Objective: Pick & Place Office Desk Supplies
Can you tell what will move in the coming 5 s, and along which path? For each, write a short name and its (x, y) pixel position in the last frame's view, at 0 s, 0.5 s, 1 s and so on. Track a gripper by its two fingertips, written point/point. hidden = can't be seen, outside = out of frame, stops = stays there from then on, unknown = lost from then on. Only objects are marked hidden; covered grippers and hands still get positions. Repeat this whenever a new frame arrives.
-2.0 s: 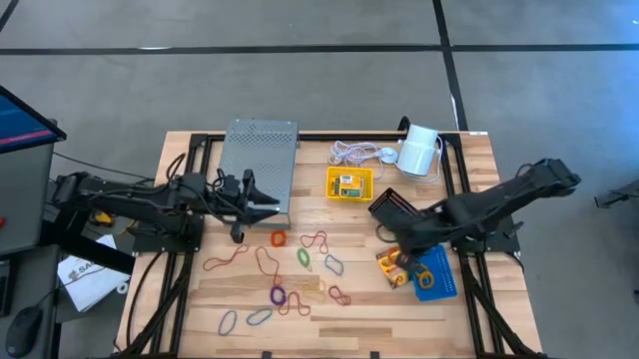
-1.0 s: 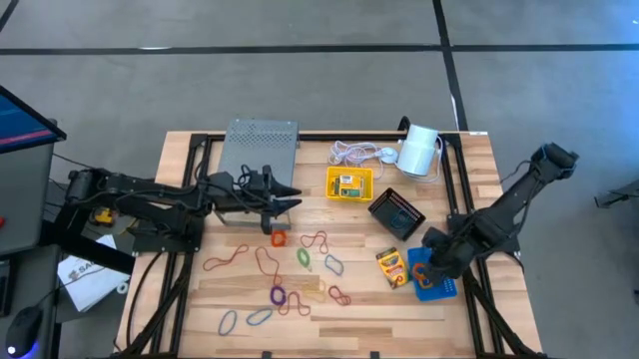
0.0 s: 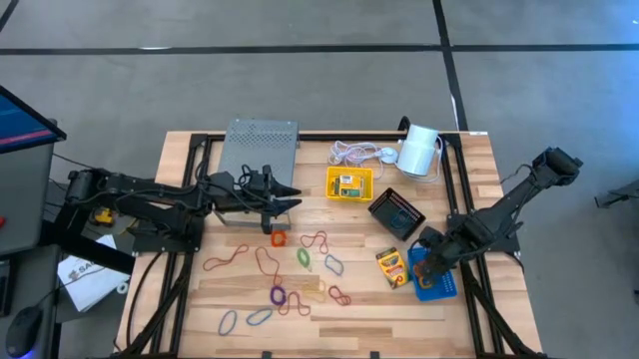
red rubber band: (316, 241) (316, 241) (316, 241) (316, 241) (316, 241) (316, 241) (316, 241) (316, 242) (319, 242) (328, 238) (336, 231)
robot's left gripper: (302, 193)/(302, 200) (302, 199)/(302, 207) (303, 216)/(301, 225) (314, 229)/(313, 237) (318, 231)/(317, 239) (318, 234)/(318, 242) (316, 235)/(315, 243) (315, 236)/(315, 240) (313, 237)/(313, 237) (324, 230)/(324, 230) (338, 224)/(338, 224)
robot's right gripper: (430, 264)/(431, 264) (429, 268)/(434, 262) (412, 262)/(414, 257) (387, 251)/(389, 247) (378, 251)/(379, 247) (376, 243)/(378, 239) (372, 242)/(374, 237) (368, 242)/(370, 238) (366, 242)/(368, 237) (349, 236)/(350, 230) (339, 226)/(341, 213)

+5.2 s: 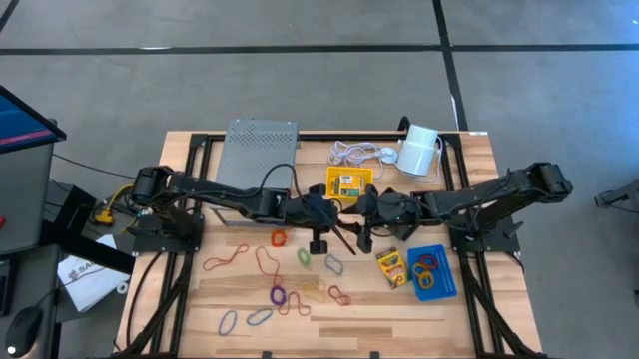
red rubber band: (339, 228) (340, 225) (340, 223) (342, 223) (359, 220) (380, 214) (387, 213) (391, 213) stops
robot's left gripper: (341, 222)/(341, 222) (340, 221)/(340, 221) (339, 219)/(339, 219) (340, 216)/(340, 217) (337, 204)/(338, 218) (338, 222)/(337, 236) (331, 228)/(330, 240) (330, 231)/(328, 242) (329, 231)/(327, 243) (328, 232)/(326, 243) (324, 237)/(321, 249)
robot's right gripper: (338, 225)/(340, 213) (340, 227)/(343, 217) (339, 222)/(341, 214) (340, 219)/(340, 218) (349, 213)/(349, 213) (403, 203)/(403, 203) (407, 207)/(407, 207) (399, 212)/(399, 212) (399, 214)/(403, 210) (391, 211)/(396, 206) (362, 239)/(363, 234)

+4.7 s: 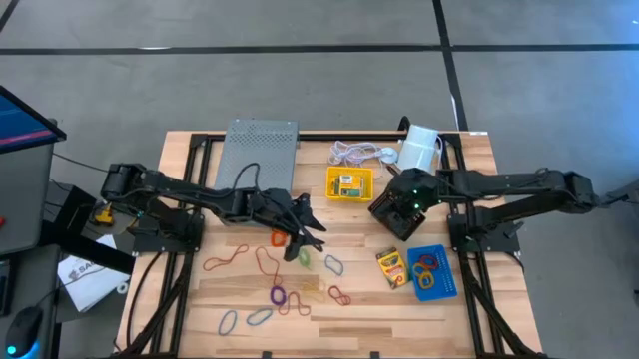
blue rubber band: (333, 265) (333, 265) (333, 265) (333, 265) (333, 265) (333, 265) hidden hidden hidden (351, 250) (375, 232)
robot's left gripper: (326, 233)/(324, 244) (321, 236)/(318, 248) (310, 235)/(307, 246) (306, 236)/(302, 248) (288, 226)/(285, 236) (277, 220)/(274, 231) stops
robot's right gripper: (378, 220)/(381, 215) (356, 248)/(356, 244) (342, 253)/(343, 248) (337, 260)/(338, 255) (335, 262)/(335, 257) (334, 258)/(335, 253) (333, 265)/(334, 257) (336, 263)/(337, 257) (339, 257)/(339, 257) (343, 248)/(343, 248) (377, 218)/(377, 218)

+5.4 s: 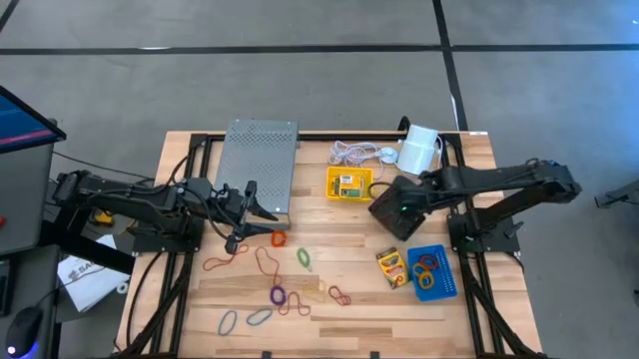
robot's left gripper: (278, 221)/(275, 231) (288, 224)/(285, 234) (294, 225)/(292, 235) stops
robot's right gripper: (400, 206)/(400, 206) (400, 212)/(400, 212) (396, 217)/(396, 217) (396, 213)/(396, 213) (398, 215)/(404, 207) (399, 215)/(404, 209) (393, 219)/(397, 214) (381, 226)/(384, 222) (377, 236)/(379, 231) (380, 258)/(379, 253) (380, 263)/(378, 258)

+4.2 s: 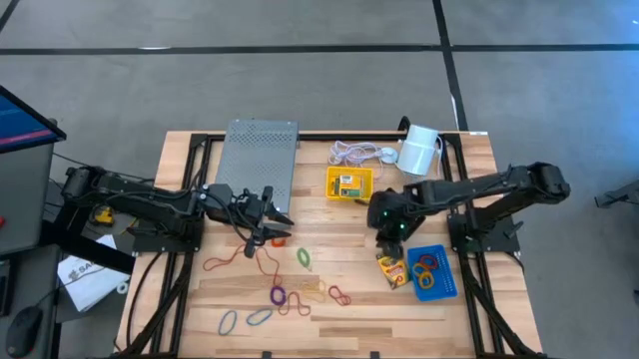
yellow crayon box: (393, 267) (393, 267) (392, 267) (391, 266) (391, 266) (390, 267) (387, 267) (382, 268) (375, 273) (364, 261) (354, 236)
robot's right gripper: (377, 246)/(376, 241) (382, 263)/(381, 258) (374, 261)/(373, 255) (375, 251)/(373, 245) (380, 250)/(378, 245) (382, 252)/(380, 247) (383, 254)/(382, 251) (381, 253)/(381, 253) (374, 257)/(374, 257) (367, 245)/(367, 245) (364, 226)/(364, 226)

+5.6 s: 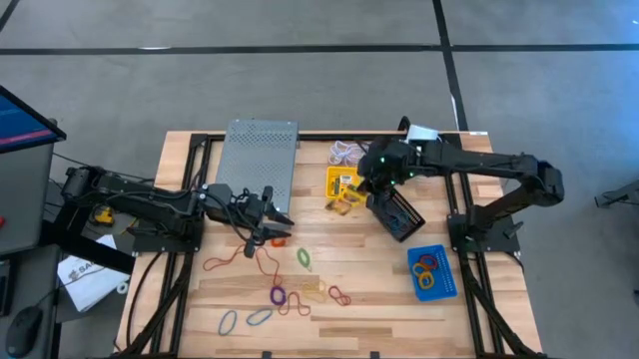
yellow crayon box: (346, 199) (347, 188) (347, 180) (346, 182) (345, 185) stops
robot's left gripper: (294, 225)/(292, 235) (295, 221)/(292, 231) (296, 218)/(293, 228) (296, 218)/(293, 228) (296, 218)/(293, 228) (296, 218)/(293, 228) (296, 218)/(293, 228) (296, 218)/(293, 228) (300, 230)/(298, 240) (305, 251)/(300, 260) (305, 248)/(299, 255)
robot's right gripper: (358, 189)/(358, 189) (360, 168)/(360, 168) (356, 173)/(356, 173) (356, 176)/(356, 176) (358, 175)/(358, 175) (360, 176)/(360, 176) (359, 184)/(363, 175) (353, 193)/(355, 187) (356, 206)/(356, 200) (384, 226)/(385, 219) (377, 241)/(379, 235)

